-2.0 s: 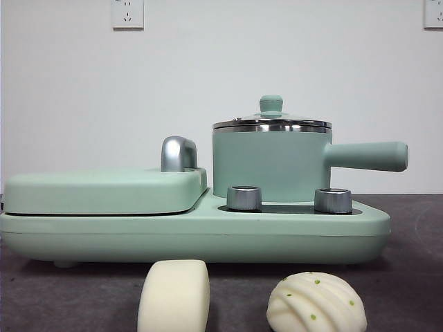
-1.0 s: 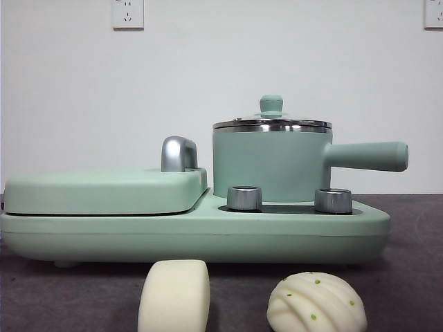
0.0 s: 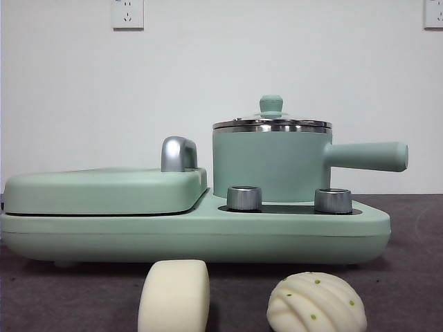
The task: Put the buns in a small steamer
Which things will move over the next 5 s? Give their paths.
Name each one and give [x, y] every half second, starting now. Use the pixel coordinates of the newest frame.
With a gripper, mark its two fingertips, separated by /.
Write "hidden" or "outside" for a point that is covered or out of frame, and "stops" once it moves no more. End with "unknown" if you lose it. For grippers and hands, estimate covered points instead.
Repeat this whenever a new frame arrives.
glass lid with green knob: [272, 116] [272, 116] [272, 116] [272, 116] [272, 116] [272, 116] [273, 116] [268, 106] [240, 56] [181, 43] [137, 42]
left gripper: outside [95, 8]/[118, 0] [133, 32]/[162, 0] [195, 46]/[232, 9] [229, 90]/[272, 65] [244, 111]/[291, 99] [261, 113]/[288, 108] [260, 97]/[281, 92] [229, 42]/[253, 39] [171, 29]/[194, 27] [127, 28]/[149, 27]

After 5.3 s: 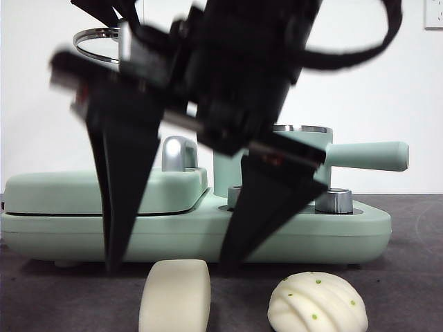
plain white rectangular bun: [174, 299] [179, 297] [181, 201] [217, 89] hidden hidden hidden hidden hidden hidden hidden
right gripper: [112, 273]/[225, 271] [159, 315]/[204, 306] [166, 206]/[204, 202] [207, 86]/[235, 87] [237, 89]/[259, 91] [249, 140]/[269, 142] [247, 147]/[273, 149] [235, 136]/[279, 141] [246, 81]/[291, 89] [266, 26]/[313, 37] outside

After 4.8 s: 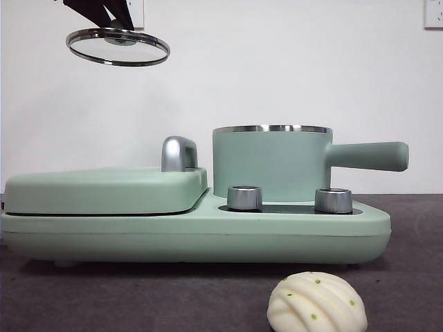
twisted bun with green flecks: [316, 306] [316, 306] [317, 306] [323, 297] [327, 303] [306, 210] [293, 100] [295, 100] [294, 129] hidden hidden
right gripper: outside [325, 51]/[385, 86] [292, 256]/[367, 247] [287, 313]/[359, 282] [299, 326]/[347, 294] [283, 221]/[322, 202] [276, 107]/[305, 96] [283, 106]/[303, 97] [283, 139]/[300, 132] [280, 144]/[301, 139] [271, 140]/[305, 138]

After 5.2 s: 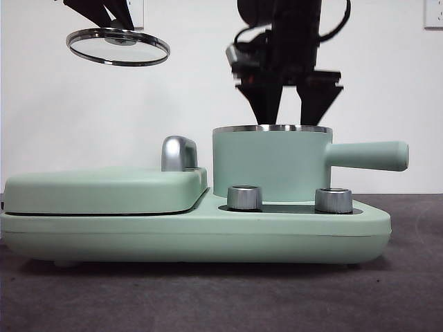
glass lid with green knob: [118, 45] [119, 45] [125, 44] [158, 38] [208, 28] [243, 23] [254, 35] [267, 70] [277, 99] [276, 108] [274, 115]
left gripper: [109, 30]/[132, 32] [110, 30]/[133, 32] [116, 28]/[139, 30] [147, 20]/[171, 21] [194, 8]/[220, 7] [228, 1]/[257, 0] [240, 16]/[268, 14] [254, 54]/[281, 51] [265, 85]/[291, 83] [266, 100]/[289, 98] [265, 112]/[287, 109]
right gripper: [267, 139]/[306, 137] [264, 76]/[302, 76] [282, 0]/[322, 1] outside outside outside outside outside outside outside outside

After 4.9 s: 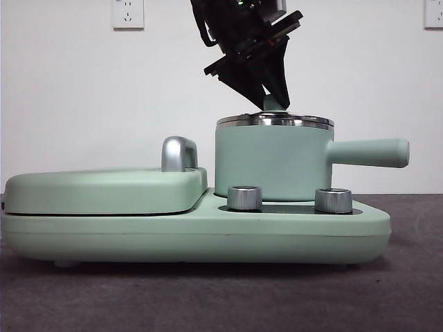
left gripper: [267, 111]/[287, 109] [261, 111]/[285, 106] [196, 19]/[237, 0] outside outside outside outside outside outside outside outside

